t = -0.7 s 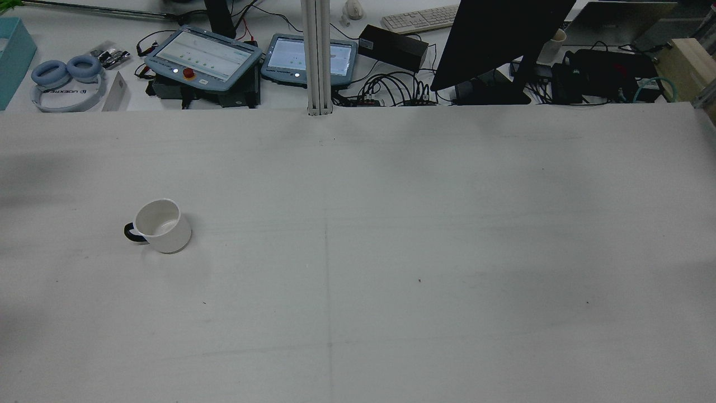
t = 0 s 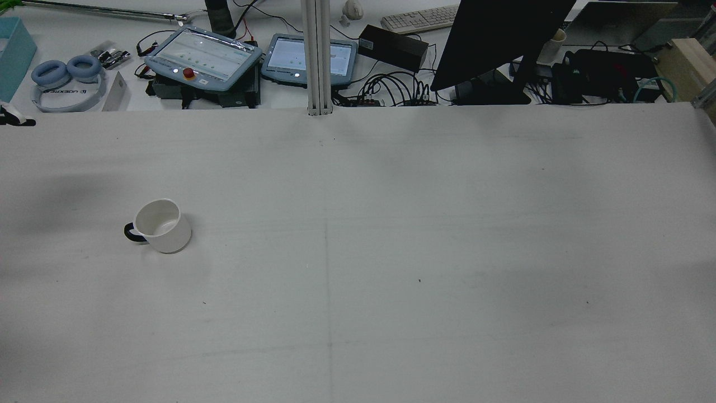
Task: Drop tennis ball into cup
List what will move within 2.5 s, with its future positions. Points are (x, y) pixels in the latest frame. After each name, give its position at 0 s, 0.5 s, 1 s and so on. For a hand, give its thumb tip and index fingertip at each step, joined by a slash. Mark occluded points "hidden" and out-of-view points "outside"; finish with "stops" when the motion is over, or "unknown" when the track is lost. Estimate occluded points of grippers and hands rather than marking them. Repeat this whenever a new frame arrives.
yellow tennis ball: hidden (40, 144) (102, 174) (110, 173) (138, 198) (166, 224)
robot hand: (0, 143)/(0, 55) (52, 162)/(77, 89) (118, 191)/(145, 125) (127, 190)/(153, 125) (130, 188)/(154, 120) (94, 176)/(114, 108)

